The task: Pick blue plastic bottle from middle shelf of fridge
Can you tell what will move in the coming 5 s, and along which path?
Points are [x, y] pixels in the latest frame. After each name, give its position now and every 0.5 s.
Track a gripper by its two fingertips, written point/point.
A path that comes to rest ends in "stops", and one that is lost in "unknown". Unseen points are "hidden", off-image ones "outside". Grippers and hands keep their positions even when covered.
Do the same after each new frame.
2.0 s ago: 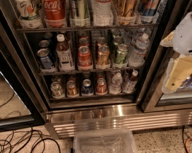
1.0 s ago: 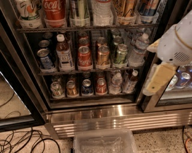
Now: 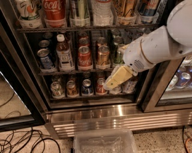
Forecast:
robot gripper with yellow fingers: [105, 88]/[119, 50] [101, 86]/[117, 48] [90, 85]/[112, 49] [80, 83]/[104, 49] [69, 82]/[95, 50] [64, 81]/[93, 51] [60, 80]/[90, 52] [49, 80]/[84, 56] [41, 79]/[77, 56] [39, 79]/[76, 56] [27, 87]/[65, 64]

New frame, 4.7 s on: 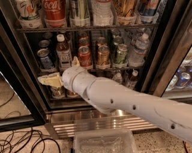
robot gripper with yellow fingers: [38, 79]/[75, 57] [21, 90]/[60, 67] [9, 101]/[51, 76] [5, 107]/[48, 82] [10, 107]/[54, 85] [16, 106]/[60, 87] [26, 102]/[69, 87] [36, 95]/[78, 83] [39, 91]/[81, 79] [41, 87]/[82, 77] [43, 83]/[83, 73]

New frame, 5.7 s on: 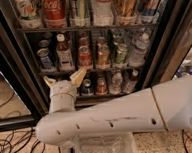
robot gripper with yellow fingers: [45, 77]/[85, 67] [46, 72]/[84, 64] [47, 68]/[83, 61] [48, 65]/[81, 59] [47, 65]/[78, 59] [51, 65]/[78, 61] [56, 64]/[76, 61] [56, 61]/[76, 58] [57, 59]/[77, 56] [56, 57]/[76, 54] [55, 55]/[74, 53]

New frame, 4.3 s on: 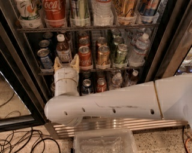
plastic tea bottle with white cap: [64, 54] [64, 54] [64, 54] [64, 54] [65, 53] [66, 53] [65, 53] [64, 53] [63, 53] [61, 52] [59, 54]
robot gripper with yellow fingers: [57, 57]/[77, 54] [55, 56]/[75, 53] [55, 55]/[74, 53] [56, 53]/[75, 51] [56, 52]/[75, 50] [57, 52]/[74, 50] [57, 53]/[74, 51] [56, 53]/[73, 51] [54, 52]/[71, 50] [52, 51]/[70, 48] [50, 52]/[69, 49]

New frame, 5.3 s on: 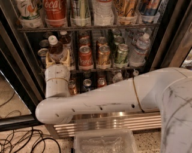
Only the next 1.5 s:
plastic tea bottle with white cap: [57, 56] [59, 55] [61, 56] [64, 57]
robot gripper with yellow fingers: [48, 53]/[68, 50] [49, 52]/[69, 50] [51, 53]/[71, 51] [53, 54]/[73, 52]

